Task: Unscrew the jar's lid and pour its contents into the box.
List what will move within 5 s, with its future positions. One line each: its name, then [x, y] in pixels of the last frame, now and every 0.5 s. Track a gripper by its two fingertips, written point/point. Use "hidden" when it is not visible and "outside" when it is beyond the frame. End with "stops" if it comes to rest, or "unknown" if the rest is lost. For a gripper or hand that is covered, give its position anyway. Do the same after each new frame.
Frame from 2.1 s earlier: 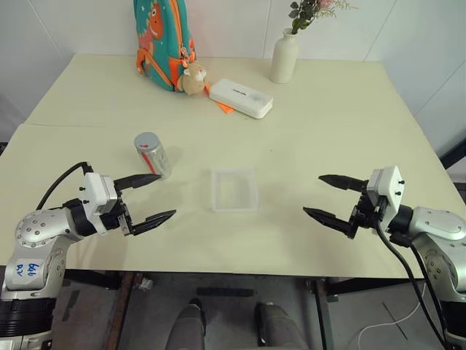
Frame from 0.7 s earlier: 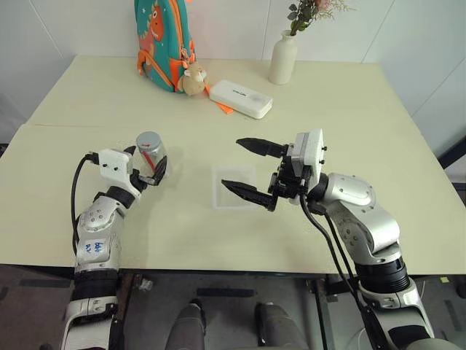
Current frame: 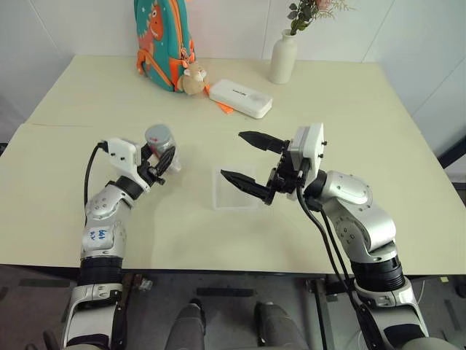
silver jar with red stripe: [165, 150] [196, 163] [208, 168] [210, 172] [214, 182] [212, 177] [208, 175] [211, 176] stops
gray round lid with red mark: [158, 135] [194, 143] [205, 148] [208, 152] [213, 160] [209, 154] [206, 154] [209, 155] stops
left gripper: [153, 141]/[175, 146] [189, 148]/[204, 165] [200, 152]/[215, 170] [203, 155]/[219, 174] [210, 163]/[223, 188] [206, 158]/[221, 183] [203, 158]/[218, 182] [206, 159]/[221, 182] [206, 160]/[221, 184] stops
right gripper: [238, 133]/[221, 171] [209, 120]/[188, 153] [205, 127]/[187, 154] [198, 133]/[188, 156] [196, 144]/[197, 175] [201, 136]/[199, 174] [193, 125]/[188, 165] [188, 124]/[181, 165] [224, 122]/[218, 160] [212, 126]/[207, 164] [191, 128]/[186, 170]

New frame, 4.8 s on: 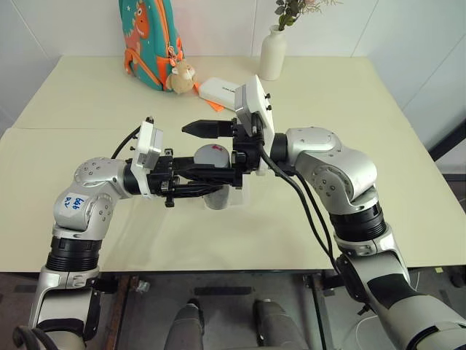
silver jar with red stripe: [213, 180] [213, 178] [211, 180] [211, 180] [209, 178] [207, 177] [193, 158] [192, 152] [194, 137] [206, 133] [221, 134]
gray round lid with red mark: [212, 158] [210, 156] [209, 159] [209, 158] [207, 153] [261, 138] [316, 176] [315, 200] hidden hidden hidden
left gripper: [209, 162]/[224, 187] [208, 160]/[222, 183] [206, 163]/[221, 187] [206, 162]/[221, 187] [204, 160]/[220, 184] [202, 161]/[217, 184] [189, 145]/[205, 164] [189, 139]/[203, 158] [191, 124]/[205, 146] [206, 129]/[218, 142] [224, 139]/[233, 142]
right gripper: [181, 129]/[177, 172] [205, 128]/[199, 167] [210, 139]/[211, 178] [199, 138]/[195, 174] [191, 138]/[187, 167] [251, 125]/[241, 145] [313, 165]/[297, 176] [317, 155]/[297, 174] [284, 162]/[268, 189] [276, 164]/[260, 192] [274, 163]/[258, 189]

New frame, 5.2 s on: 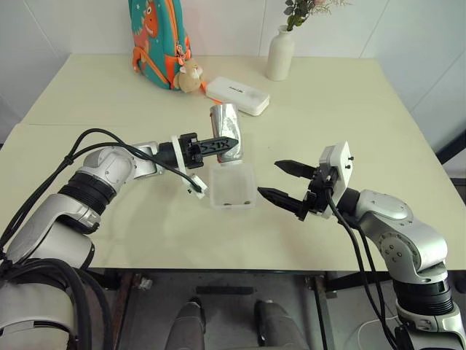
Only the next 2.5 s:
silver jar with red stripe: [226, 134] [195, 100] [108, 128] [84, 149] [78, 153] [78, 153]
left gripper: [231, 144]/[239, 141] [205, 115]/[204, 90] [96, 118]/[117, 122] [68, 141]/[92, 142] [66, 163]/[97, 165] [97, 171]/[123, 191]
right gripper: [274, 163]/[257, 188] [273, 163]/[256, 188] [277, 167]/[264, 201] [282, 174]/[271, 207] [282, 176]/[270, 208] [283, 180]/[274, 214]

